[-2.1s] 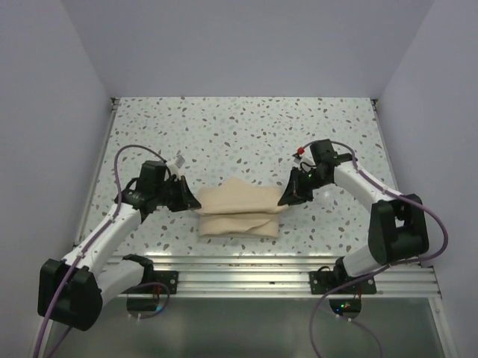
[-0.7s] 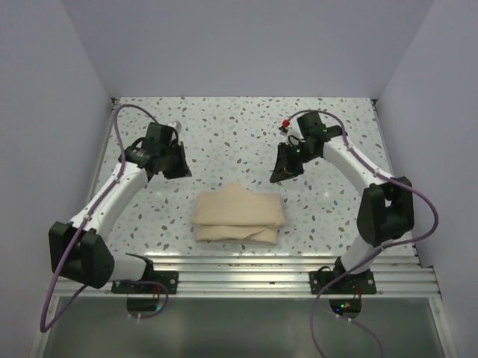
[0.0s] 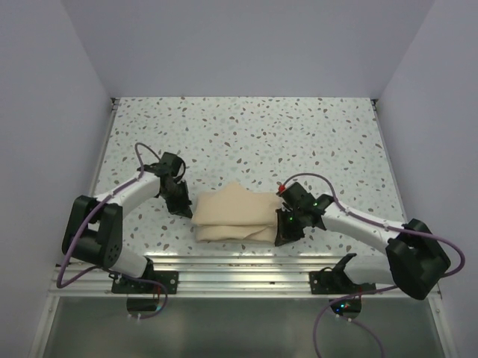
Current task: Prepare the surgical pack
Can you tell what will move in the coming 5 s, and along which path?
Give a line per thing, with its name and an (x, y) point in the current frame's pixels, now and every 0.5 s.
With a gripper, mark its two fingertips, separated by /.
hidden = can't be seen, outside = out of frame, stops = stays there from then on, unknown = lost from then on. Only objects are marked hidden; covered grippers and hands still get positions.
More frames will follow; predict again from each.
beige cloth: (238, 216) (234, 212) (221, 194) (220, 193) (220, 193) (220, 193) (220, 193) (221, 193) (226, 194) (229, 197) (229, 197)
robot's left gripper: (192, 216)/(192, 216) (198, 226)/(198, 226) (198, 225)/(198, 225) (171, 196)/(186, 188) (181, 166)/(195, 159) (186, 183)/(198, 177) (195, 177)/(195, 177) (222, 169)/(222, 169) (258, 202)/(258, 202) (266, 216)/(266, 216) (257, 220)/(266, 221)
robot's right gripper: (276, 243)/(276, 243) (273, 238)/(273, 238) (259, 186)/(259, 186) (259, 177)/(272, 178) (254, 179)/(270, 180) (256, 184)/(271, 186) (257, 189)/(273, 190) (259, 187)/(264, 188) (275, 194)/(277, 195) (279, 188)/(281, 189) (278, 189)/(280, 190)

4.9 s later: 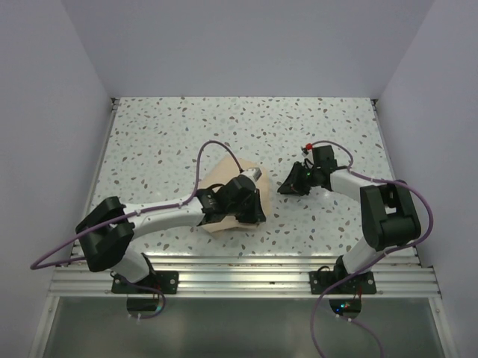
robot's left gripper: (263, 219)/(265, 219) (254, 190)/(269, 193) (221, 179)/(221, 179) (212, 182)/(212, 182) (203, 188)/(203, 188) (196, 198)/(196, 198) (200, 205)/(200, 205) (191, 210)/(191, 210) (171, 215)/(185, 206) (176, 210)/(183, 206) (216, 182)/(231, 183)
robot's right gripper: (278, 190)/(280, 192) (275, 187)/(277, 188) (243, 160)/(244, 161) (267, 183)/(269, 184) (242, 149)/(243, 150) (244, 178)/(245, 178) (230, 182)/(232, 183) (235, 203)/(238, 203) (211, 210)/(220, 207) (212, 221)/(221, 215) (257, 188)/(275, 187)

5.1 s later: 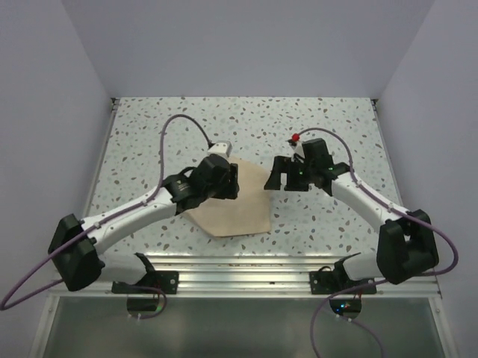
beige cloth: (232, 198) (232, 198) (232, 198) (232, 198) (227, 196) (224, 193) stops
robot's left gripper: (222, 186)/(238, 188) (241, 197)/(257, 204) (234, 197)/(247, 204) (235, 199)/(246, 206) (236, 200)/(239, 202) (234, 195)/(236, 196) (234, 192)/(235, 193) (233, 193)/(238, 196) (231, 194)/(239, 200) (233, 198)/(235, 199) (233, 194)/(235, 196)
robot's right gripper: (265, 187)/(283, 188) (291, 191)/(310, 197) (289, 193)/(307, 199) (288, 195)/(306, 201) (287, 195)/(305, 201) (267, 197)/(283, 202) (250, 203)/(251, 203) (244, 196)/(244, 197) stops

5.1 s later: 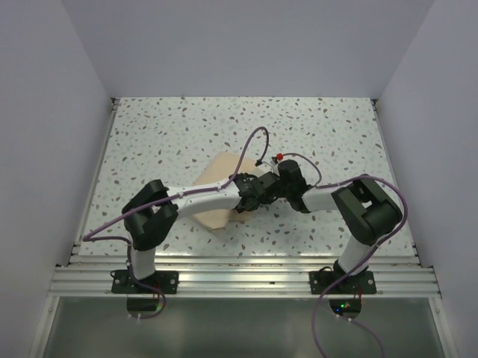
beige cloth: (222, 191) (215, 191) (210, 191) (209, 192) (218, 194) (220, 194) (226, 194) (227, 194) (232, 194) stops
robot's left gripper: (233, 194)/(235, 196) (228, 193)/(230, 195) (225, 192)/(227, 194) (226, 192)/(228, 194) (233, 194)/(235, 195) (237, 191)/(239, 192) (243, 192)/(245, 193) (244, 191)/(246, 193) (246, 190)/(248, 191) (247, 191)/(249, 192) (249, 193)/(251, 195)
robot's right gripper: (241, 195)/(242, 195) (229, 192)/(229, 192) (225, 190)/(225, 190) (224, 199)/(225, 200) (226, 201)/(227, 201) (231, 199)/(232, 199) (234, 203)/(235, 203) (239, 198)/(240, 199) (256, 198)/(257, 199) (248, 190)/(249, 190) (248, 187)/(249, 188)

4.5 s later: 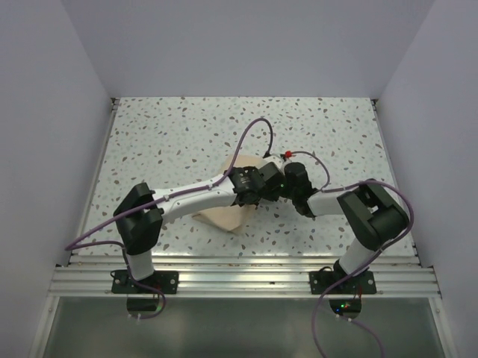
beige cloth: (232, 194) (235, 195) (238, 196) (240, 197) (240, 197) (240, 198) (241, 199) (244, 203) stops
robot's left gripper: (247, 191)/(249, 192) (249, 193)/(251, 195) (254, 199)/(256, 200) (246, 197)/(259, 205) (252, 219)/(253, 220) (238, 211)/(241, 212) (211, 201)/(215, 200) (194, 193)/(197, 191) (223, 192)/(223, 192) (214, 201)/(214, 201) (195, 192)/(200, 190)
robot's right gripper: (248, 189)/(249, 190) (248, 187)/(249, 188) (281, 176)/(282, 177) (276, 171)/(277, 171) (260, 189)/(261, 189) (261, 191)/(262, 192) (262, 187)/(263, 188) (264, 202)/(265, 203) (243, 179)/(243, 179) (238, 192)/(239, 192) (255, 213)/(256, 212)

